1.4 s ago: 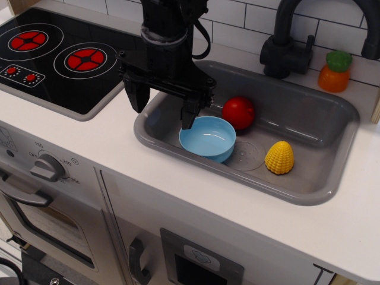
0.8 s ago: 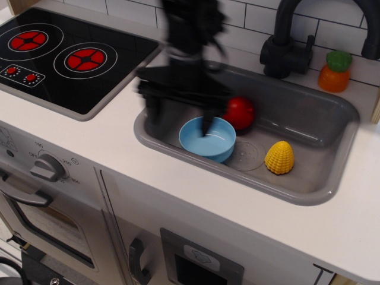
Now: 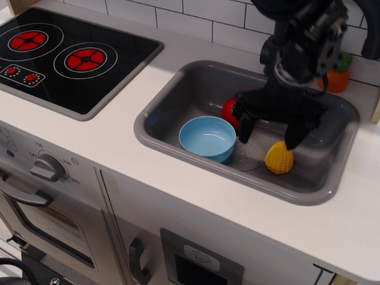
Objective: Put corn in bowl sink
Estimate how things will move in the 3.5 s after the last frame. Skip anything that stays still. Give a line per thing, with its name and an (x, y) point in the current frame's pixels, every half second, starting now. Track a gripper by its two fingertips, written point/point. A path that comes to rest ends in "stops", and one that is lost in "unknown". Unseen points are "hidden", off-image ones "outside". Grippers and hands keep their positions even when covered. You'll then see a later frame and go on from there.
yellow toy corn: (279, 158) (279, 158) (279, 158) (274, 146) (227, 101) (204, 108) (205, 128) (202, 143)
black robot gripper: (243, 142)/(290, 148) (250, 154)/(295, 160) (259, 162)/(296, 168) (256, 151)/(291, 155) (208, 108)/(245, 109) (187, 117)/(222, 119) (188, 135)/(222, 138) (185, 136)/(228, 139)

